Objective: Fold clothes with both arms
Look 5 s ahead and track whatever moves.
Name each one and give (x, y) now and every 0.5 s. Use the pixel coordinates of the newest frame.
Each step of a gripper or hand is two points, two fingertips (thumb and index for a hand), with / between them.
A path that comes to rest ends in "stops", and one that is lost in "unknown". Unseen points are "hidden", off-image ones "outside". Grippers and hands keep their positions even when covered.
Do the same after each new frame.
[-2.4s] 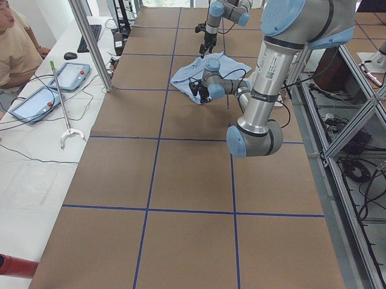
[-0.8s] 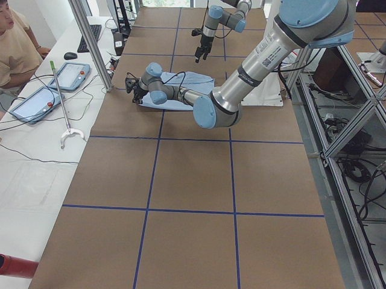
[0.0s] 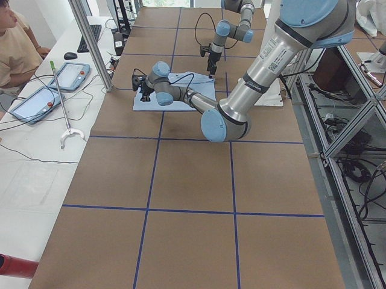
human hand on the right: (48, 50)/(52, 51) (48, 50)/(52, 51) (48, 50)/(52, 51) (48, 50)/(52, 51) (46, 48)/(50, 49) (43, 45)/(47, 45) (29, 31)/(30, 29) (17, 20)/(15, 15) (15, 20)/(13, 15) (13, 20)/(11, 16) (15, 24)/(14, 19)
robot's right gripper: (210, 78)/(208, 71) (211, 83)/(208, 77) (212, 83)/(210, 80) (213, 83)/(211, 80) (208, 78)/(208, 78) (211, 74)/(211, 74) (213, 73)/(213, 72) (213, 74)/(210, 68) (206, 75)/(204, 71) (204, 73)/(204, 73) (205, 71)/(205, 71)

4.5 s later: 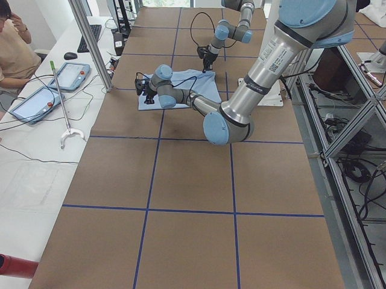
human hand on the left: outside outside outside outside outside (21, 29)/(30, 33) (23, 32)/(31, 35) (24, 35)/(32, 38) (25, 38)/(32, 40) (26, 40)/(32, 43) (26, 43)/(31, 46)
human hand on the right: (13, 20)/(11, 16) (16, 25)/(16, 21) (43, 41)/(47, 44) (35, 37)/(37, 41) (27, 33)/(27, 37) (21, 30)/(19, 35) (23, 32)/(20, 37) (24, 34)/(21, 39) (27, 35)/(24, 40) (31, 36)/(31, 40) (36, 37)/(39, 40)
robot's right gripper: (204, 73)/(204, 73) (205, 71)/(205, 71) (205, 71)/(205, 71) (206, 74)/(206, 69) (208, 76)/(212, 70) (206, 77)/(211, 72) (204, 77)/(210, 72) (205, 77)/(210, 72) (205, 78)/(211, 73) (207, 78)/(209, 76) (209, 77)/(210, 77)

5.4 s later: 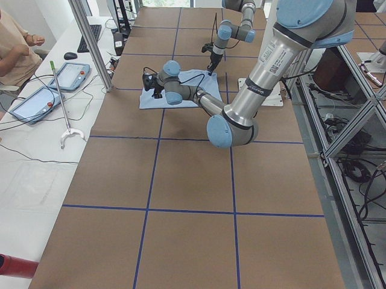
human hand on the left: (27, 45)/(31, 48) (24, 45)/(28, 50) (22, 46)/(26, 51) (21, 47)/(25, 52) (20, 47)/(24, 52) (20, 47)/(24, 52) outside outside outside outside outside
human hand on the right: (39, 38)/(44, 40) outside outside outside outside (48, 48)/(51, 48) (45, 46)/(49, 47) (44, 47)/(47, 48) (43, 49)/(47, 52) (43, 52)/(46, 55) (40, 48)/(43, 51)
robot's left gripper: (152, 97)/(151, 90) (183, 91)/(181, 84) (209, 99)/(206, 91) (220, 105)/(216, 98) (222, 105)/(218, 99) (221, 102)/(220, 102) (222, 95)/(222, 95) (225, 80)/(225, 80) (206, 73)/(206, 73) (186, 79)/(186, 78) (169, 88)/(168, 87)
robot's right gripper: (210, 76)/(210, 76) (210, 75)/(210, 75) (210, 75)/(210, 74) (210, 75)/(210, 74) (210, 75)/(210, 74) (210, 75)/(210, 74) (210, 72)/(211, 72) (215, 65)/(215, 65) (200, 58)/(201, 58) (180, 63)/(181, 63) (169, 70)/(170, 70)

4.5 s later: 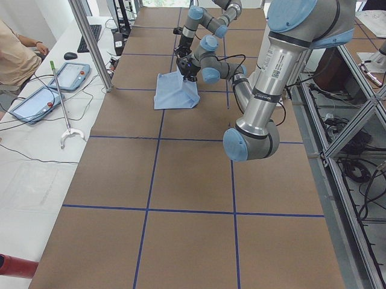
light blue shirt: (177, 89) (173, 90) (169, 91) (166, 93) stops
human hand on the left: outside outside outside (31, 44)/(35, 47) (19, 37)/(26, 39) (13, 33)/(21, 35) outside outside outside (2, 16)/(5, 16) (5, 16)/(10, 16)
human hand on the right: (43, 52)/(46, 55) (40, 48)/(43, 51) (37, 43)/(40, 48) (33, 39)/(35, 44) (23, 36)/(21, 41) (24, 38)/(21, 42) (36, 47)/(37, 48) (46, 54)/(50, 52) stops
robot's left gripper: (185, 79)/(185, 79) (167, 88)/(167, 88) (140, 97)/(140, 95) (138, 99)/(138, 90) (149, 100)/(150, 91) (142, 116)/(147, 108) (125, 142)/(133, 134) (119, 174)/(130, 161) (136, 198)/(147, 179) (138, 198)/(148, 178) (137, 193)/(147, 174)
robot's right gripper: (179, 63)/(180, 63) (168, 70)/(169, 70) (153, 71)/(159, 70) (149, 68)/(159, 65) (156, 64)/(165, 62) (163, 45)/(168, 41) (173, 17)/(174, 12) (181, 5)/outside (187, 4)/outside (191, 6)/(191, 0) (194, 7)/(194, 2)

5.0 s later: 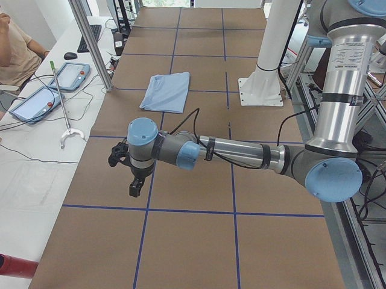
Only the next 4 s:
human hand on the left: (4, 16)/(9, 16) (10, 22)/(16, 24) (16, 28)/(23, 32) (19, 31)/(27, 33) (17, 27)/(27, 27) (16, 26)/(27, 24) stops
human hand on the right: (46, 54)/(50, 52) (45, 55)/(49, 54) (45, 55)/(49, 55) (39, 49)/(41, 47) (26, 33)/(25, 30) (20, 25)/(17, 21) (20, 24)/(16, 23) (19, 23)/(16, 24) (18, 22)/(13, 23)
robot's left gripper: (137, 193)/(147, 174) (140, 196)/(149, 176) (144, 200)/(152, 180) (148, 198)/(155, 178) (152, 197)/(160, 177) (149, 195)/(158, 175) (147, 191)/(157, 173) stops

